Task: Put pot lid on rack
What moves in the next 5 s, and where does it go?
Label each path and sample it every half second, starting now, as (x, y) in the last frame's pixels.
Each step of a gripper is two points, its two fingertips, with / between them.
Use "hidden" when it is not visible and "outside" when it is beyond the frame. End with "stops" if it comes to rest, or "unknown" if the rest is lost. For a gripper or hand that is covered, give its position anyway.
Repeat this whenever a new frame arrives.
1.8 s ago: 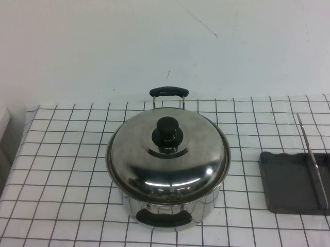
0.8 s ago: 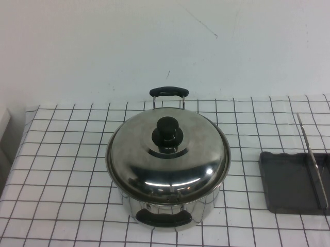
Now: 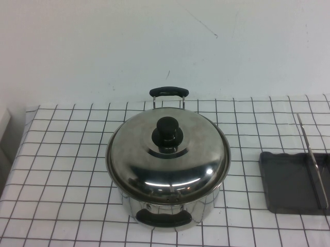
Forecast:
steel pot lid with black knob: (169, 154) (169, 154) (169, 154) (169, 154) (169, 154) (169, 154) (169, 154) (169, 154) (169, 154) (169, 154) (187, 146)
robot's left gripper: outside outside outside outside outside outside outside (40, 123)/(70, 130) (139, 106)/(169, 119) (168, 121)/(195, 132) (177, 109)/(193, 116)

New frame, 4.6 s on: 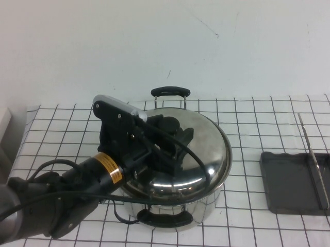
steel pot lid with black knob: (170, 154) (192, 144) (214, 133) (236, 125) (256, 123) (276, 122) (289, 112) (298, 98) (307, 84) (315, 95) (322, 114)
robot's left gripper: (168, 120)/(193, 130) (182, 89)/(198, 98) (187, 47)/(201, 47) (208, 83)/(220, 83) (236, 68)/(247, 66) (267, 66)/(279, 64) (272, 74)/(284, 74) (266, 78)/(284, 78) (204, 69)/(214, 68) (164, 134)/(164, 134) (164, 143)/(165, 143)
robot's right gripper: outside outside outside outside outside outside outside (315, 90)/(317, 91) (320, 86)/(324, 85) outside outside

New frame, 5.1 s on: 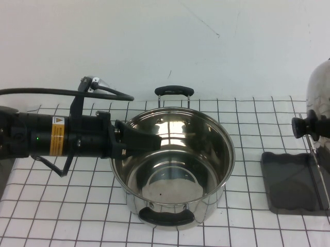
steel pot lid with black knob: (324, 117) (326, 135) (325, 144) stops
robot's left gripper: (164, 143)/(164, 143) (164, 144)/(164, 144) (162, 137)/(162, 137) (90, 87)/(90, 88) (2, 181)/(2, 181) outside (15, 205)/(15, 205) (32, 215)/(33, 215) (43, 222)/(43, 222) stops
robot's right gripper: outside (324, 128)/outside outside outside outside outside outside outside outside outside outside

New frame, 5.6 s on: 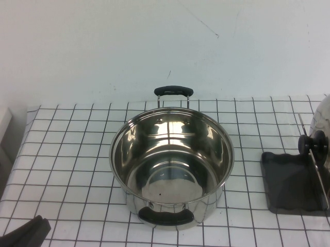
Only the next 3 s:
robot's left gripper: (44, 223)/(44, 223) (44, 223)/(44, 223) (44, 223)/(44, 223) outside outside stops

